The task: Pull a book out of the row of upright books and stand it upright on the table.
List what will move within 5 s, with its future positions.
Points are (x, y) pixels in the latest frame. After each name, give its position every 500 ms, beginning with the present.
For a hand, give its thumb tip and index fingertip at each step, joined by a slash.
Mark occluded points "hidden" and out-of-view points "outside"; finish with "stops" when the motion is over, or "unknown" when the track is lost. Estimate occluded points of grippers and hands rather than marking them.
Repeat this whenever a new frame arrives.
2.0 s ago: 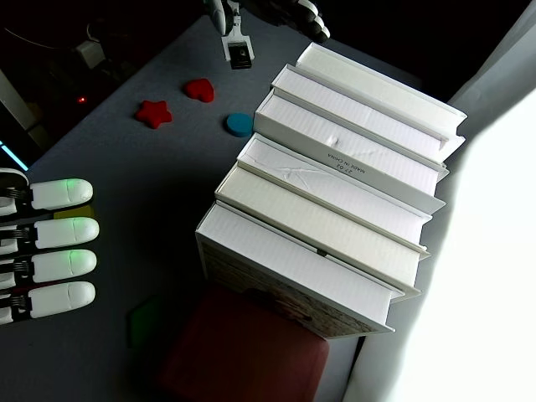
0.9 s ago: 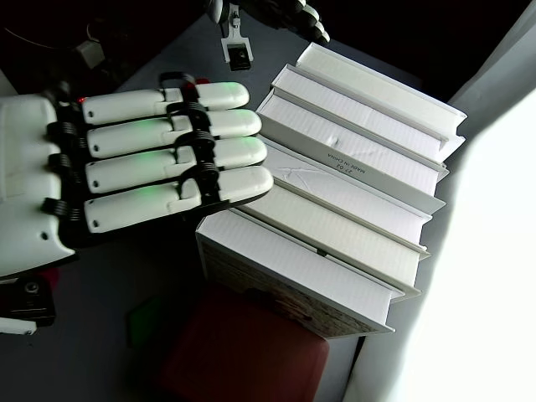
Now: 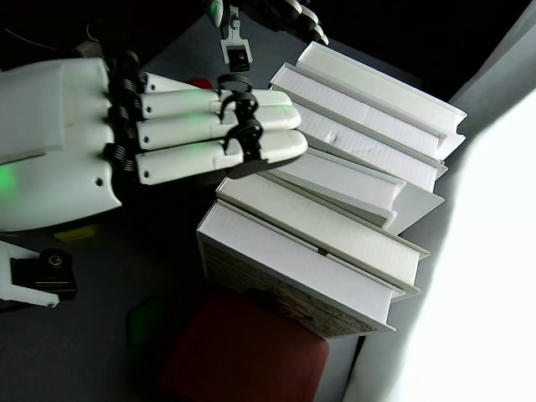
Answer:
dark-covered book with creased top: (283, 193) (237, 173) (214, 163) (214, 163) (214, 163) (214, 164) (194, 158) (147, 138) (100, 110) (66, 89) (81, 92)
book with photo cover: (286, 275) (286, 275) (286, 275) (286, 275) (286, 275) (285, 276) (280, 284) (277, 288) (282, 276) (286, 265) (286, 265)
book with cream pages: (301, 247) (301, 247) (301, 247) (301, 247) (301, 247) (300, 248) (295, 255) (291, 259) (297, 247) (302, 237) (302, 237)
white book with printed text: (328, 181) (328, 181) (328, 181) (328, 181) (328, 181) (328, 181) (322, 181) (315, 181) stops
left robot hand: (167, 121)/(254, 136) (71, 109)/(178, 87) (46, 109)/(146, 61) (81, 127)/(140, 76) (107, 143)/(184, 66) (130, 153)/(206, 60) (115, 146)/(165, 81) (64, 117)/(106, 51) (29, 84)/(58, 27) (5, 58)/(27, 11) (28, 66)/(59, 23)

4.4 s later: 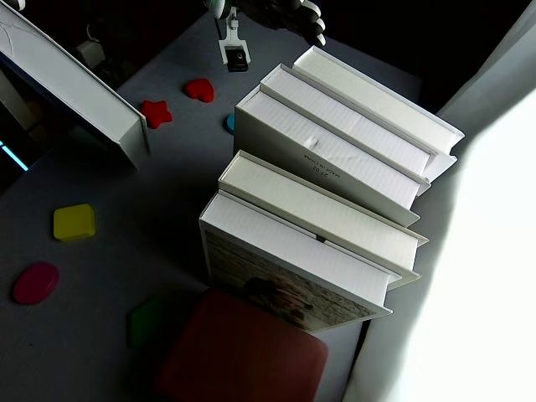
dark-covered book with creased top: (63, 88) (78, 91) (93, 94) (106, 96) (119, 96) (131, 97) (144, 87) (152, 103) (140, 138) (150, 123) (161, 110)
left robot hand: (0, 57)/(20, 8) (24, 65)/(53, 21) (47, 72)/(86, 33) (65, 73)/(108, 37) (79, 69)/(123, 36) (94, 65)/(138, 35) (110, 50)/(156, 24) (118, 77)/(174, 57) (106, 113)/(161, 86) (115, 91)/(169, 70) (127, 79)/(192, 57)
right robot hand: (219, 18)/(322, 45) (223, 21)/(323, 45) (227, 23)/(324, 44) (228, 23)/(325, 43) (226, 22)/(327, 42) (225, 20)/(330, 41) (230, 18)/(333, 39) stops

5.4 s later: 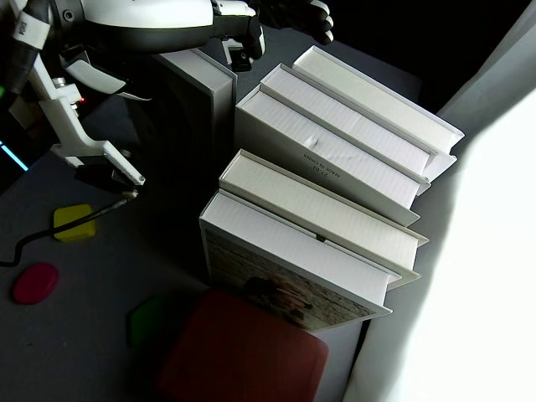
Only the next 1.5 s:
left robot hand: (151, 98)/(255, 57) (70, 85)/(254, 10) (39, 116)/(178, 63) (21, 134)/(132, 95)

